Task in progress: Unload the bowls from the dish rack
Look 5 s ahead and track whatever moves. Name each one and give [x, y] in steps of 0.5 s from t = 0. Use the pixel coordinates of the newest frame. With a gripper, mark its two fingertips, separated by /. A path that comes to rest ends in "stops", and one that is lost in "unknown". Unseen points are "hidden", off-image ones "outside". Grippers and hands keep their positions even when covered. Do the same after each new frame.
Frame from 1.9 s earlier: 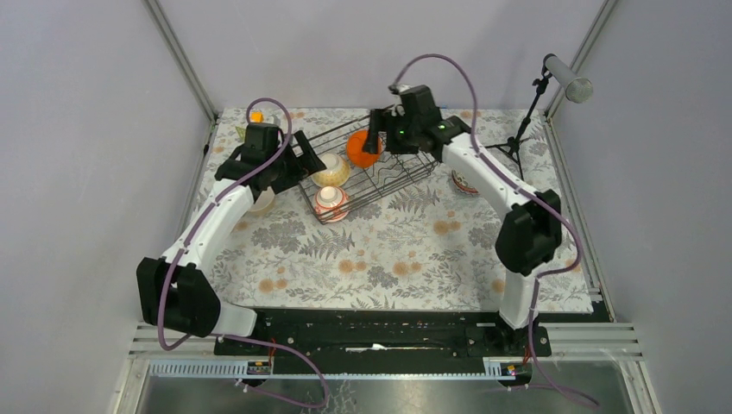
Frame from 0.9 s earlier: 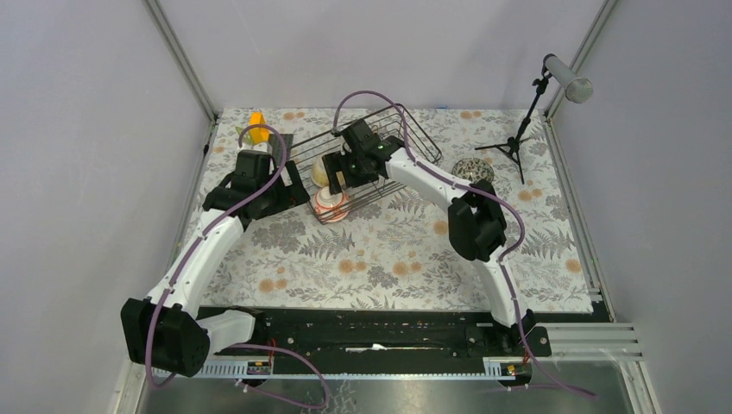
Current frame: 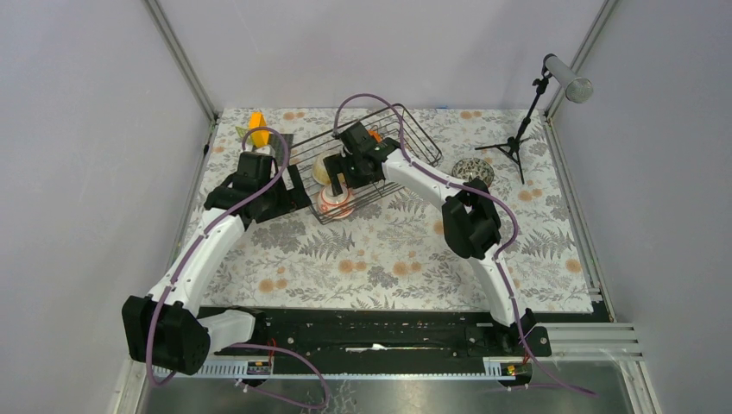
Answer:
red and white patterned bowl: [336, 201] [339, 200] [334, 201] [335, 199] [337, 197] [340, 188] [344, 174] [357, 170] [364, 169] [363, 173] [362, 175]
robot's right gripper: [335, 193]/[361, 184] [338, 191]/[360, 191] [333, 195]/[353, 198] [332, 192]/[351, 195] [336, 183]/[354, 185] [337, 182]/[356, 183] [337, 166]/[358, 163] [352, 160]/[374, 153] [355, 164]/[377, 153] [358, 175]/[381, 160] [349, 187]/[373, 172]

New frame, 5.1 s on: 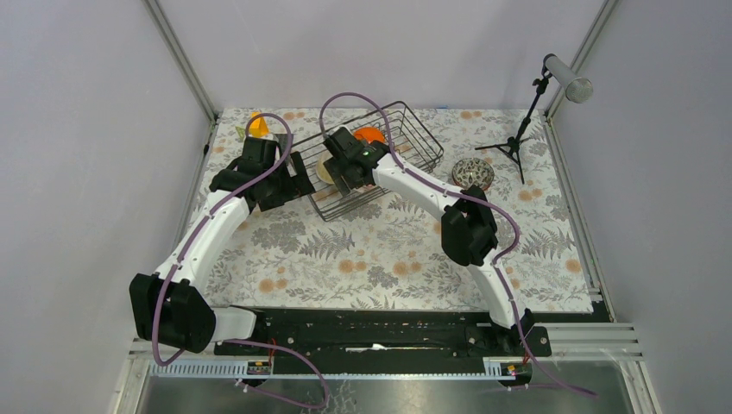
red and white patterned bowl: [361, 175] [363, 176] [360, 182] [358, 182] [357, 181] [358, 175] hidden [422, 201] [450, 213] [444, 217] [441, 215]
robot's left gripper: [283, 202]/[313, 190] [283, 203]/[313, 192] [282, 205]/[312, 193] [280, 205]/[310, 193] [278, 205]/[309, 192] [276, 204]/[307, 192] [279, 202]/[309, 190] [282, 201]/[312, 189] [289, 197]/[318, 185] [290, 178]/[318, 165] [292, 171]/[320, 157]
robot's right gripper: [348, 187]/[371, 173] [351, 187]/[359, 181] [344, 191]/[358, 181] [340, 194]/[354, 184] [346, 192]/[349, 189] [344, 180]/[344, 180] [354, 159]/[354, 159] [405, 201]/[405, 201] [431, 215]/[431, 215] [424, 222]/[428, 220] [410, 216]/[432, 208]

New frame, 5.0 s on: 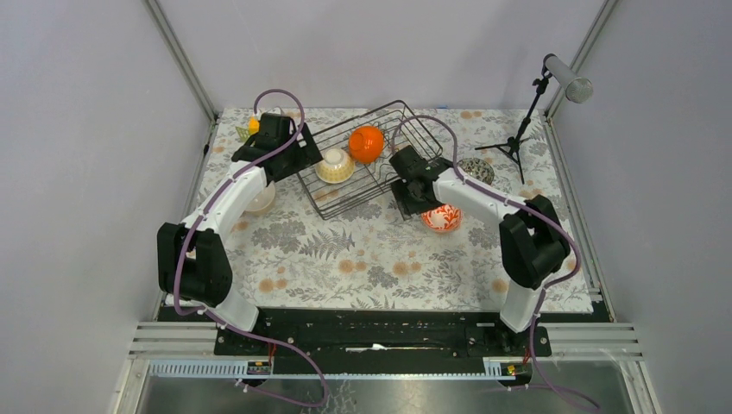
pale yellow bowl: [335, 166] [335, 166] [335, 166] [335, 166] [333, 167] [333, 171] [336, 171] [337, 170] [338, 169] [339, 169] [347, 177]
robot's left gripper: [292, 171]/[320, 157] [303, 162]/[330, 148] [316, 144]/[337, 134] [312, 159]/[340, 150] [315, 159]/[343, 155] [322, 164]/[341, 161] [325, 165]/[341, 162] [320, 153]/[349, 148] [321, 164]/[349, 159] [325, 162]/[348, 157] [329, 171]/[351, 166]
robot's right gripper: [410, 216]/[432, 207] [408, 200]/[440, 189] [406, 196]/[438, 186] [407, 202]/[438, 190] [405, 202]/[436, 191] [402, 205]/[432, 192] stops

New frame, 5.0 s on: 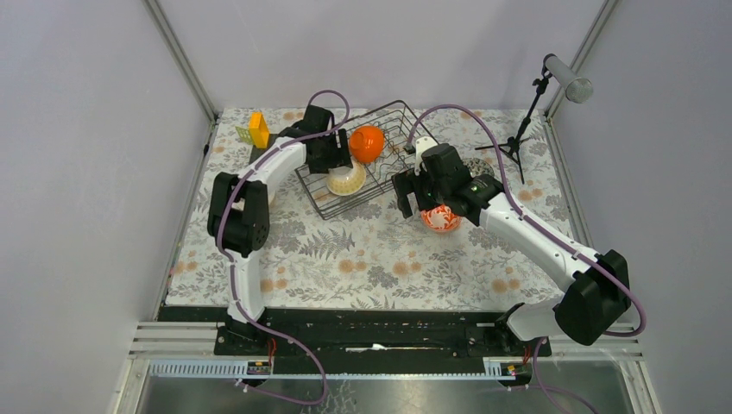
robot's left gripper: [329, 171]/[351, 166] [331, 171]/[350, 164] [330, 176]/[342, 170] [324, 174]/[340, 165] [324, 179]/[344, 169] [333, 172]/[340, 168] [331, 168]/[333, 167] [329, 169]/[329, 169] [327, 173]/[327, 173] [319, 170]/[326, 167] [310, 165]/[319, 160]
robot's right gripper: [399, 205]/[429, 192] [393, 205]/[422, 193] [366, 173]/[393, 168] [366, 161]/[388, 165] [361, 160]/[381, 165] [353, 163]/[372, 167] [350, 160]/[372, 165] [349, 158]/[370, 163] [345, 159]/[366, 164] [341, 165]/[363, 168] [345, 173]/[366, 175]

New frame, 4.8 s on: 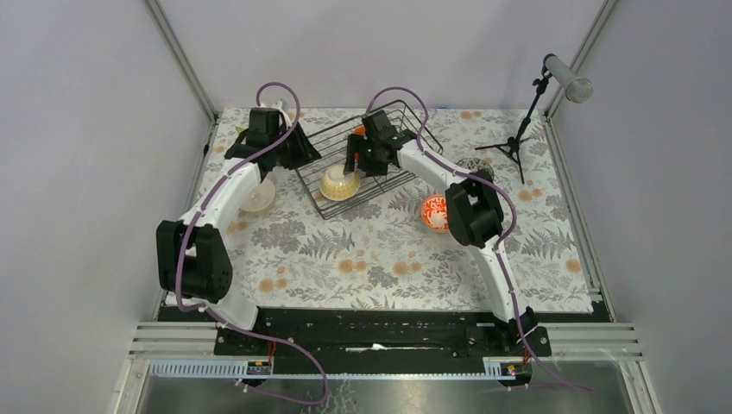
robot's left gripper: [312, 159]/[319, 156] [314, 168]/[326, 162] [299, 167]/[324, 157] [276, 178]/[304, 162] [279, 181]/[306, 166] [284, 185]/[309, 172] [300, 184]/[311, 178] stops
robot's right gripper: [345, 173]/[366, 175] [343, 173]/[364, 175] [335, 167]/[357, 170] [333, 169]/[356, 173] [329, 167]/[353, 174] [328, 169]/[351, 174] [327, 176]/[351, 182] [326, 174]/[348, 180] [324, 176]/[348, 181] [325, 178]/[349, 180] [329, 175]/[354, 173]

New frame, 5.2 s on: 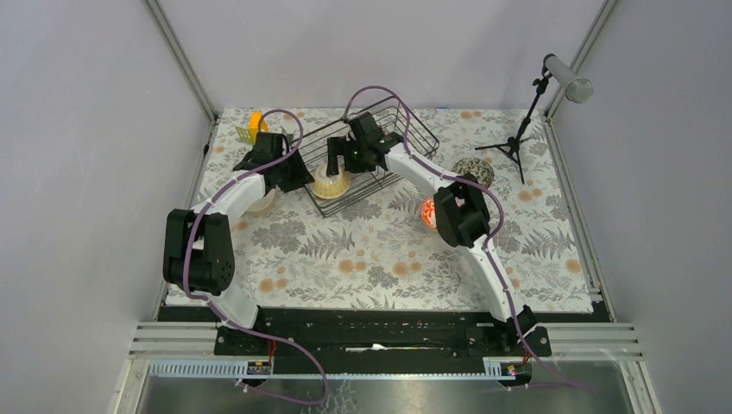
robot's left gripper: [304, 184]/[314, 180] [305, 184]/[314, 180] [307, 190]/[317, 186] [307, 190]/[317, 186] [307, 190]/[316, 186] [307, 190]/[316, 186] [304, 184]/[314, 179] [307, 166]/[320, 161] [307, 153]/[322, 147] [315, 154]/[326, 150] [317, 164]/[328, 160]
robot's right gripper: [329, 174]/[353, 171] [326, 174]/[350, 174] [324, 174]/[346, 176] [325, 174]/[343, 177] [330, 172]/[347, 174] [338, 168]/[358, 169] [338, 170]/[362, 170] [337, 153]/[363, 152] [341, 147]/[369, 149] [342, 163]/[366, 166] [338, 164]/[362, 167]

